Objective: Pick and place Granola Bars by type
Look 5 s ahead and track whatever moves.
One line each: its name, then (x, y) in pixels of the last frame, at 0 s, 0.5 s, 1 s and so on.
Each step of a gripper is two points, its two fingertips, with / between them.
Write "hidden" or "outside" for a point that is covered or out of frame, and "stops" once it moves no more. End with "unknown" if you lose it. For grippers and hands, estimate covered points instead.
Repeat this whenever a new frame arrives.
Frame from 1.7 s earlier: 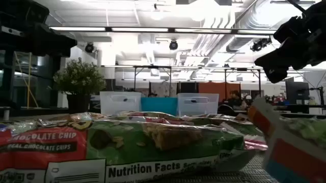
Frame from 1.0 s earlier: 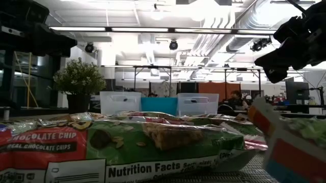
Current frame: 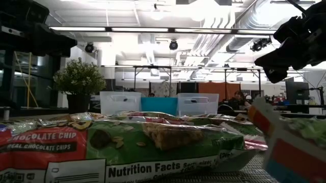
right gripper: (255, 62)/(256, 64) (253, 62)/(254, 65) (251, 63)/(252, 66) (249, 62)/(250, 65) (247, 56)/(248, 58) (245, 49)/(246, 51) (242, 22)/(243, 24) (240, 22)/(241, 23) (239, 43)/(241, 44) (246, 58)/(248, 59) (263, 77)/(271, 81)

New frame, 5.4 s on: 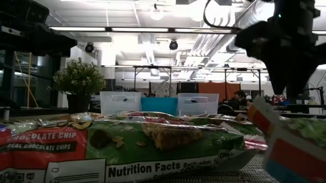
green chocolate chip granola bar: (110, 151) (110, 151) (110, 151) (110, 151) (110, 151) (105, 152) (95, 153) (92, 154) stops
green, white and orange snack bar: (294, 146) (294, 146) (294, 146) (294, 146) (294, 146) (289, 147) (274, 149) (267, 149) stops
silver-wrapped granola bar: hidden hidden hidden hidden hidden hidden (251, 106) (236, 91) (212, 66) (200, 75) (199, 96)
right gripper: (278, 94)/(292, 101) (260, 106)/(282, 115) (256, 125)/(279, 128) (256, 125)/(278, 128) (256, 126)/(277, 128) (256, 126)/(271, 129) (243, 114)/(257, 116) (223, 90)/(236, 92) (204, 64)/(213, 66) (195, 73)/(201, 74) (193, 91)/(200, 92)

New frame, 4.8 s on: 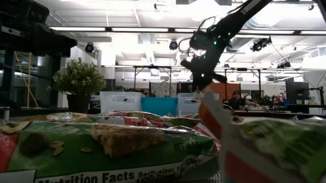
right gripper: (193, 93)/(199, 94) (193, 89)/(200, 91) (194, 85)/(202, 88) (194, 63)/(202, 69) (204, 52)/(215, 61) (188, 79)/(205, 86) (179, 107)/(196, 109) (180, 116)/(198, 117) (183, 121)/(203, 122) (183, 123)/(204, 124) (181, 124)/(203, 125)

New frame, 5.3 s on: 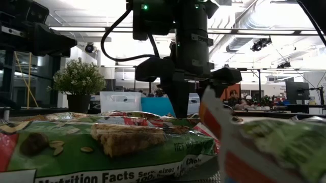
silver-wrapped granola bar: hidden hidden hidden (192, 100) (186, 53) (194, 61) (198, 85) (195, 105) (193, 110) (192, 113) (192, 113)
right gripper: (182, 127)/(207, 128) (186, 129)/(207, 129) (189, 129)/(202, 129) (182, 105)/(195, 104) (174, 55)/(187, 51) (187, 61)/(195, 60) (193, 84)/(199, 83) (192, 101)/(198, 101) (191, 99)/(199, 100) (191, 84)/(200, 86) (190, 59)/(198, 62)

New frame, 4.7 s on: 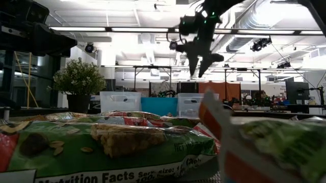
right gripper: (192, 76)/(200, 78) (190, 48)/(197, 51) (187, 29)/(195, 35) (171, 24)/(184, 35) (138, 37)/(157, 54) (135, 46)/(155, 66) (141, 54)/(157, 72) (221, 77)/(225, 83) (325, 79)/(325, 84) (313, 69)/(325, 72) (325, 119)/(325, 122)

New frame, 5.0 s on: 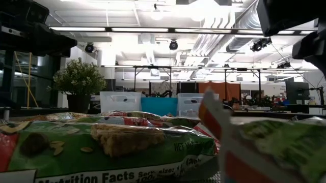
blue granola bar: (313, 127) (306, 126) (299, 125) (282, 124) (274, 123) (273, 122) (271, 113) (249, 84) (209, 47) (192, 47) (192, 68)
right gripper: (325, 119)/(325, 122) (325, 130)/(325, 131) (316, 136)/(320, 135) (285, 141)/(288, 134) (268, 143)/(270, 134) (260, 141)/(263, 133) (261, 127)/(263, 121) (239, 90)/(246, 85) (198, 45)/(210, 44) (181, 42)/(194, 42) (184, 64)/(194, 64)

